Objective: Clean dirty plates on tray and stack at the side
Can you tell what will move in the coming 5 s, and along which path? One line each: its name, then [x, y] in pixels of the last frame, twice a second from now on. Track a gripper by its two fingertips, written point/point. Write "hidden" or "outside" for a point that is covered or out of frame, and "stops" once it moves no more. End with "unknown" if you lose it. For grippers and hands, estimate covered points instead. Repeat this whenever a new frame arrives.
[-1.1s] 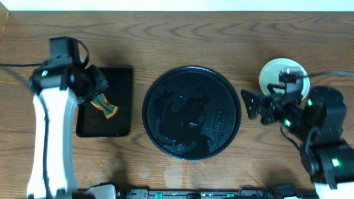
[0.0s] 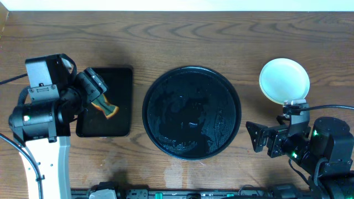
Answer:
robot's left gripper: [80, 94]/[101, 79] [80, 95]/[101, 79] [80, 95]/[101, 79] [80, 95]/[101, 79] [80, 95]/[101, 79] [80, 95]/[101, 79] [98, 105]/[121, 97] [113, 112]/[134, 108] [113, 116]/[134, 114] [110, 114]/[132, 114] [105, 113]/[128, 113]
robot's right gripper: [247, 123]/[276, 118] [247, 119]/[275, 112] [244, 119]/[271, 111] [250, 117]/[279, 111] stops

